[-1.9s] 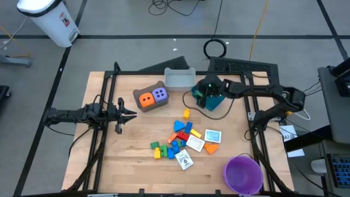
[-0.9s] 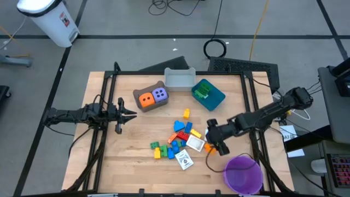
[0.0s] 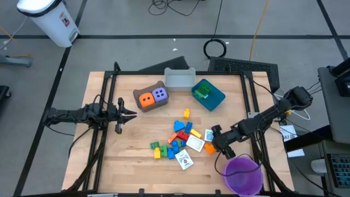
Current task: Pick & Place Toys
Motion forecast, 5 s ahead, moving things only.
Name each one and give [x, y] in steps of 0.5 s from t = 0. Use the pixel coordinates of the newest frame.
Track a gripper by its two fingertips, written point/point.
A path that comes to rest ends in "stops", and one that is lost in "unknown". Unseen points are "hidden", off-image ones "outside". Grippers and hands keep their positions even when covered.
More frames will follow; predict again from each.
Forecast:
orange toy block: [211, 148] [210, 149] [209, 149] [209, 150] [209, 154] [209, 154] [209, 154] [206, 144] [208, 142] [208, 142] [206, 127]
robot's right gripper: [216, 151]/[212, 143] [216, 151]/[212, 143] [215, 149]/[213, 145] [214, 148]/[212, 146] [212, 147]/[212, 146] [209, 150]/[206, 145] [211, 160]/[205, 151] [207, 150]/[203, 141] [209, 147]/[206, 138] stops

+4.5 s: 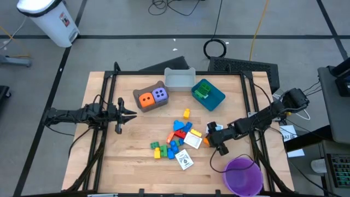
orange toy block: [208, 142] [206, 127] [205, 112] [205, 102] [208, 100] [210, 98] [212, 96] hidden hidden [214, 99] [214, 99]
robot's right gripper: [209, 146]/[206, 138] [207, 146]/[204, 138] [200, 126]/[199, 118] [202, 98]/[205, 91] [205, 98]/[209, 93] [206, 98]/[211, 93] [205, 99]/[211, 93] [198, 98]/[204, 90] [192, 119]/[194, 109] [193, 135]/[194, 126] [195, 135]/[196, 128]

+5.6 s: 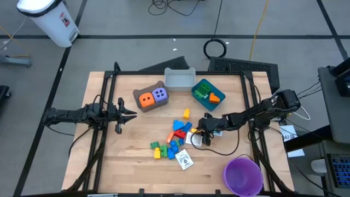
long yellow toy block: [196, 131] [196, 127] [199, 111] [205, 99] [208, 97] [207, 100] [206, 101] [206, 102] [206, 102] hidden hidden
robot's right gripper: [195, 133]/[195, 130] [195, 128]/[195, 125] [196, 113]/[197, 110] [205, 96]/[206, 94] [207, 98]/[209, 96] [205, 101]/[207, 99] [204, 102]/[206, 98] [202, 97]/[205, 93] [192, 107]/[194, 99] [185, 114]/[187, 104] [184, 118]/[186, 108]

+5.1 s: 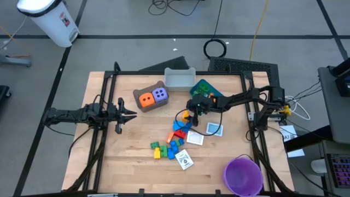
robot's right gripper: [184, 118]/[186, 109] [185, 117]/[187, 107] [185, 117]/[187, 108] [185, 119]/[187, 109] [186, 119]/[187, 109] [187, 117]/[189, 107] [186, 116]/[187, 107] [186, 114]/[187, 109] [187, 114]/[188, 110] [187, 116]/[188, 114] [190, 117]/[190, 117]

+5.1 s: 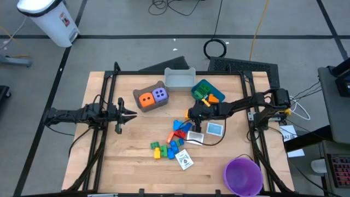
small yellow toy block: [188, 114] [192, 115] [192, 114] [193, 113] [192, 110] [191, 108] [197, 104] [207, 99] stops
robot's right gripper: [191, 118]/[191, 118] [192, 118]/[192, 118] [190, 123]/[191, 114] [192, 119]/[193, 112] [193, 114]/[193, 111] [191, 110]/[191, 110] [204, 94]/[204, 94] [213, 97]/[213, 97] [211, 98]/[212, 97] [210, 98]/[213, 94] [210, 95]/[213, 90]

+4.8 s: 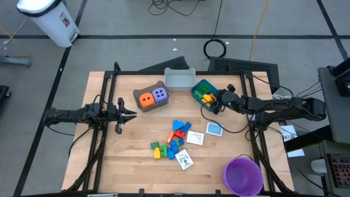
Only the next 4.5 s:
dark blue toy block: [186, 127] [186, 127] [186, 127] [186, 127] [186, 124] [187, 123] [191, 121] [194, 120] stops
robot's right gripper: [211, 96]/[214, 92] [203, 98]/[206, 93] [195, 113]/[197, 105] [187, 126]/[187, 117] [190, 121]/[191, 113] [188, 120]/[189, 111] [190, 124]/[191, 116] [195, 119]/[197, 111] [193, 123]/[196, 115] [192, 121]/[196, 114]

